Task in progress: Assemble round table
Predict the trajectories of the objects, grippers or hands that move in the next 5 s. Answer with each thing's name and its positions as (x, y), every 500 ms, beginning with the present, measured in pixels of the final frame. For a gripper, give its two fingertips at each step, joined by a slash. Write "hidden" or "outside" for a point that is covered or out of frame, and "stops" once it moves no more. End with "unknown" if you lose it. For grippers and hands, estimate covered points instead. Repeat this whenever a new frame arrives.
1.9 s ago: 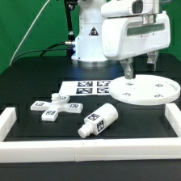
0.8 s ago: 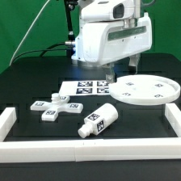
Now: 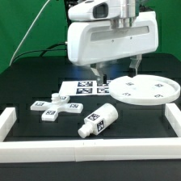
white cylindrical table leg: (100, 119) (100, 119) (100, 119) (100, 119) (99, 119) (97, 118) (100, 111) (107, 100) (108, 92) (106, 86) (101, 86)
gripper: (105, 82)/(129, 76) (104, 84)/(133, 78) (84, 95)/(116, 93) (82, 100)/(112, 99) (74, 122)/(104, 122) (77, 127)/(98, 128) (82, 127)/(96, 127) (98, 110)/(112, 109) (101, 99)/(115, 97) (99, 95)/(113, 93) (93, 94)/(106, 92)

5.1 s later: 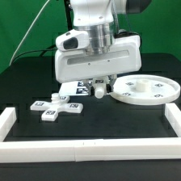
white cylindrical table leg: (100, 86) (84, 89) (87, 90) stops
white round tabletop: (145, 90) (145, 90) (145, 90) (145, 90) (145, 90) (145, 90) (145, 90) (144, 90) (144, 90) (141, 82) (134, 79)
gripper: (94, 95)/(106, 92) (80, 97)/(92, 95) (81, 98)/(92, 96) (78, 89)/(102, 85) (107, 84)/(130, 80) (123, 80)/(146, 75) (138, 76)/(159, 71) (135, 90)/(155, 86) (138, 90)/(151, 88) (134, 80)/(147, 77) (130, 78)/(144, 75)

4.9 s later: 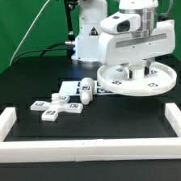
white round tabletop: (137, 77) (125, 87) (124, 92) (124, 107) (124, 115) (124, 120) (125, 124) stops
gripper: (131, 78)/(144, 74) (119, 85)/(133, 81) (118, 89)/(132, 84) (117, 111)/(132, 106) (116, 118)/(131, 112) (116, 120)/(131, 114) (119, 127)/(134, 121) (117, 128)/(135, 121) (106, 101)/(130, 92) (105, 103)/(122, 91) (104, 97)/(107, 86)

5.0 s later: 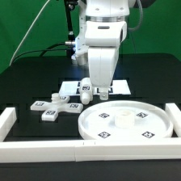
white cylindrical table leg: (87, 90) (87, 90) (87, 90) (87, 90) (87, 90) (87, 90) (87, 90) (87, 90) (88, 90) (89, 90) (92, 90)
gripper: (104, 97)/(107, 86) (108, 95)/(97, 85) (106, 94)/(88, 86) (105, 90)/(81, 83) (107, 91)/(83, 84) (108, 90)/(84, 83) (103, 89)/(78, 84) (107, 92)/(83, 86) (104, 91)/(81, 85) (106, 97)/(83, 89) (102, 97)/(84, 91)

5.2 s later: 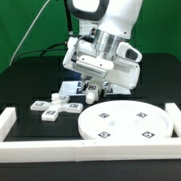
white cylindrical table leg: (94, 90) (94, 90) (104, 88) (116, 87) (126, 86) (134, 85) (140, 85) (140, 86) (137, 88) (137, 90) (136, 90)
gripper: (101, 96)/(86, 91) (100, 96)/(86, 91) (108, 93)/(96, 87) (113, 93)/(104, 87) (125, 90)/(125, 86) (128, 89)/(134, 86) (131, 87)/(144, 86) (131, 88)/(146, 88) (130, 89)/(144, 89) (129, 91)/(144, 91) (128, 92)/(145, 92)

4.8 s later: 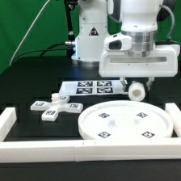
gripper: (129, 92)/(144, 92) (125, 92)/(148, 91) (124, 92)/(148, 91) (121, 83)/(146, 84) (116, 82)/(141, 83) (126, 83)/(152, 86) (124, 82)/(150, 85) (123, 83)/(148, 86) (125, 87)/(150, 91) (122, 91)/(147, 96) (126, 92)/(143, 95)

